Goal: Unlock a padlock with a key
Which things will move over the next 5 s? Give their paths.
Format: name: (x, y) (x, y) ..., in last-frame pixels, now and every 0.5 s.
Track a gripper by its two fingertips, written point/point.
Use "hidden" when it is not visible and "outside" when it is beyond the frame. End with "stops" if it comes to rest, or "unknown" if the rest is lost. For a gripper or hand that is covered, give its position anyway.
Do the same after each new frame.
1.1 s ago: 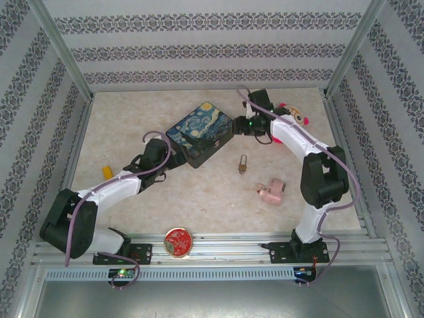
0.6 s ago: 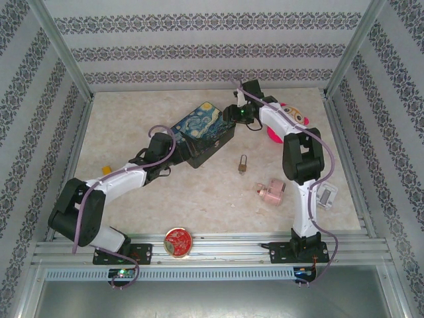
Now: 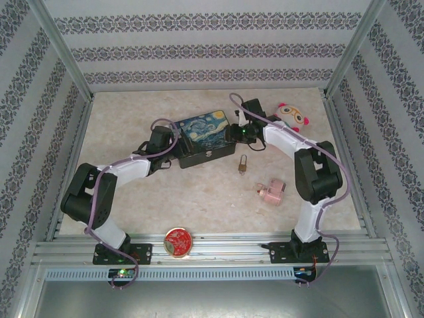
robot's left gripper: (176, 148)/(189, 143) (175, 146)/(192, 139) (128, 138)/(150, 130) (100, 158)/(126, 149) (105, 155)/(131, 149) (114, 150)/(138, 147) (125, 148)/(147, 149) (133, 149)/(154, 151) (127, 149)/(149, 149) stops
robot's right gripper: (226, 135)/(234, 136) (225, 146)/(235, 147) (242, 138)/(259, 139) (266, 144)/(291, 148) (277, 147)/(301, 153) (275, 150)/(300, 151) (273, 150)/(298, 149) (274, 150)/(299, 150) (272, 148)/(296, 146) (271, 150)/(294, 148) (280, 142)/(303, 143)

